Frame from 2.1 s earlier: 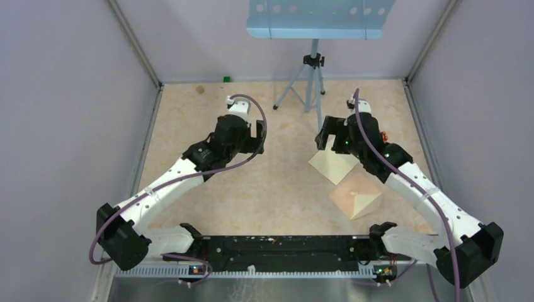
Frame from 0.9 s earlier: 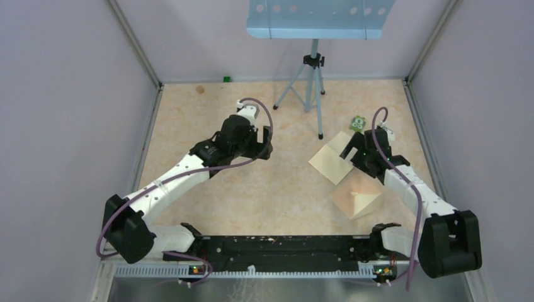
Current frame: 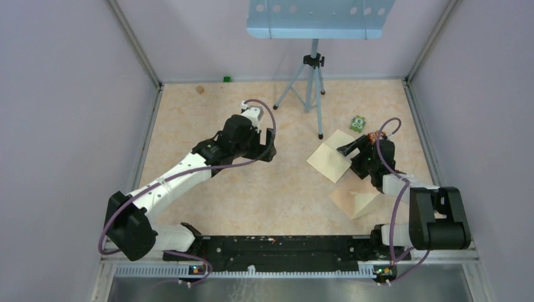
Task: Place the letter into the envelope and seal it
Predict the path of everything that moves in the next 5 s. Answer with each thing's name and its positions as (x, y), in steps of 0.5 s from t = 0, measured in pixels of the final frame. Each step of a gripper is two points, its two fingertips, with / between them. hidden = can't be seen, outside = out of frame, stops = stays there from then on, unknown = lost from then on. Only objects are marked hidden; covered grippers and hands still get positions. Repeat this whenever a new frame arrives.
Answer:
cream paper letter: (334, 156) (334, 152) (335, 147) (331, 136) (320, 121) (315, 117) (309, 114) (306, 112) (305, 113) (304, 120) (300, 133)
robot's left gripper: (253, 147)/(275, 152) (253, 147)/(275, 152) (258, 147)/(280, 151) (265, 140)/(285, 144) (273, 109)/(287, 126) (271, 121)/(283, 144) (280, 124)/(290, 144) (285, 125)/(290, 141) (288, 126)/(289, 136) (289, 131)/(289, 131) (284, 128)/(284, 128)
robot's right gripper: (339, 149)/(350, 164) (341, 145)/(346, 154) (342, 148)/(342, 149) (337, 130)/(338, 130) (327, 116)/(327, 116) (321, 122)/(321, 122) (319, 117)/(319, 117) (319, 113)/(319, 113) (319, 113)/(319, 113) (318, 113)/(318, 113) (321, 113)/(333, 110)

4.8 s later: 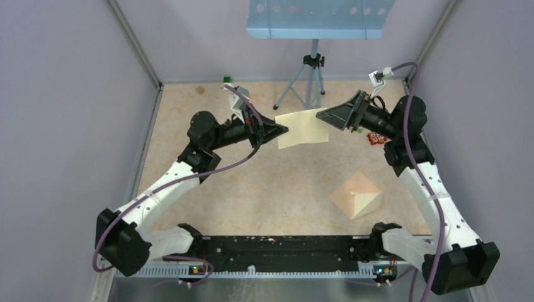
cream paper letter: (302, 128) (297, 140) (297, 135) (296, 130) (296, 127) (293, 129) (292, 129) (289, 127) (287, 125) (284, 119) (282, 109)
robot's left gripper: (288, 127)/(288, 127) (282, 137)/(282, 137) (281, 138)/(281, 138) (281, 134)/(281, 134) (236, 90)/(256, 104) (257, 103)/(263, 118) (274, 114)/(275, 132) (279, 120)/(279, 132) (279, 128)/(279, 131) (279, 126)/(279, 126) (276, 116)/(276, 116)
robot's right gripper: (317, 113)/(322, 113) (321, 118)/(333, 105) (305, 142)/(308, 126) (305, 131)/(305, 131) (309, 121)/(309, 121) (308, 123)/(308, 122) (299, 119)/(299, 119) (288, 117)/(288, 117) (286, 115)/(286, 114) (283, 114)/(288, 101) (313, 99)/(321, 91)

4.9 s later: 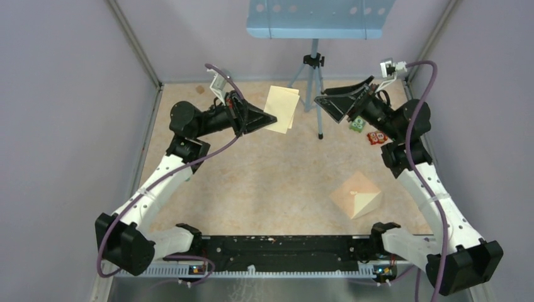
cream paper letter: (281, 109) (285, 108) (289, 112) (290, 113) (290, 113) (297, 117) (360, 129) (366, 134) (363, 138) (333, 146) (302, 156)
peach envelope: (356, 195) (356, 195) (356, 195) (356, 195) (356, 195) (356, 195) (356, 195) (356, 194) (338, 189) (291, 184) (271, 184)
robot's left gripper: (276, 117)/(276, 117) (281, 116)/(281, 116) (285, 119)/(285, 119) (286, 119)/(286, 119) (286, 120)/(286, 120) (281, 126)/(285, 129) (322, 174)/(332, 182) (357, 192)/(369, 198) (342, 188)/(358, 190) (281, 179)/(297, 172) (253, 168)/(271, 161)
robot's right gripper: (316, 97)/(325, 90) (292, 109)/(296, 102) (290, 106)/(291, 104) (289, 108)/(291, 106) (287, 111)/(288, 109) (298, 113)/(298, 113) (362, 125)/(363, 125) (373, 128)/(373, 128) (368, 132)/(368, 133) (332, 140)/(332, 140) (301, 149)/(301, 150)

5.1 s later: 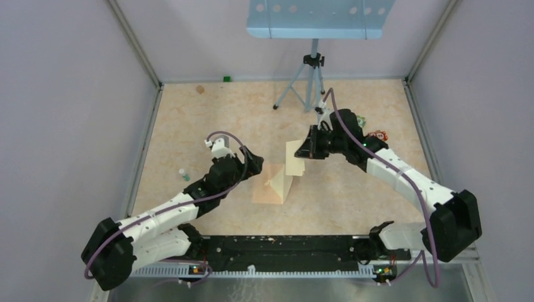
cream paper letter: (295, 158) (290, 177) (291, 183) (290, 185) (290, 183) (290, 180) (290, 177) (293, 177) (296, 181) (296, 184) (294, 186)
peach envelope: (271, 184) (271, 184) (271, 184) (274, 184) (274, 183) (275, 183) (276, 183) (277, 183) (279, 184) (281, 186) (281, 188)
robot's left gripper: (243, 165)/(262, 159) (248, 177)/(257, 176) (252, 184)/(257, 183) (255, 185)/(259, 184) (256, 185)/(260, 184) (258, 194)/(263, 193) (256, 179)/(262, 178) (258, 183)/(262, 183) (262, 187)/(263, 187) (264, 192)/(264, 192) (266, 197)/(267, 197)
robot's right gripper: (295, 154)/(295, 154) (289, 173)/(290, 173) (292, 180)/(292, 180) (293, 184)/(294, 184) (294, 185)/(294, 185) (295, 185)/(296, 186) (292, 174)/(293, 174) (295, 172)/(296, 172) (299, 178)/(300, 178) (301, 181)/(301, 181) (300, 184)/(300, 184)

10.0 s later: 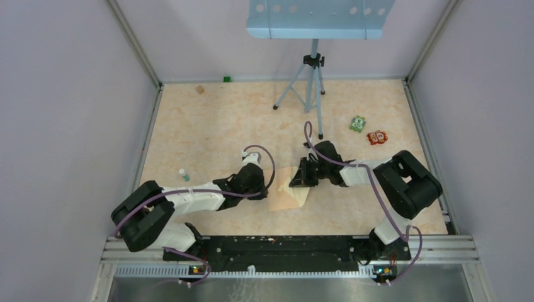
cream paper letter: (293, 188) (293, 188) (293, 188) (294, 188) (293, 188) (294, 188) (295, 188) (296, 187) (298, 186) (306, 183) (307, 182)
peach envelope: (288, 189) (288, 189) (288, 189) (289, 189) (289, 189) (290, 188) (291, 188) (292, 188) (294, 187) (301, 184) (301, 182)
robot's left gripper: (267, 192)/(267, 192) (268, 192)/(268, 192) (268, 192)/(268, 192) (268, 192)/(268, 192) (270, 193)/(270, 193) (271, 194)/(271, 194) (274, 196)/(274, 196) (276, 193)/(276, 193) (280, 192)/(280, 192) (287, 187)/(287, 187) (248, 167)/(263, 162)
robot's right gripper: (289, 185)/(289, 185) (287, 186)/(288, 186) (286, 185)/(287, 185) (286, 184)/(289, 184) (284, 183)/(288, 184) (282, 183)/(290, 183) (282, 183)/(290, 183) (283, 183)/(291, 184) (285, 182)/(294, 183) (290, 164)/(301, 165) (297, 161)/(314, 160)

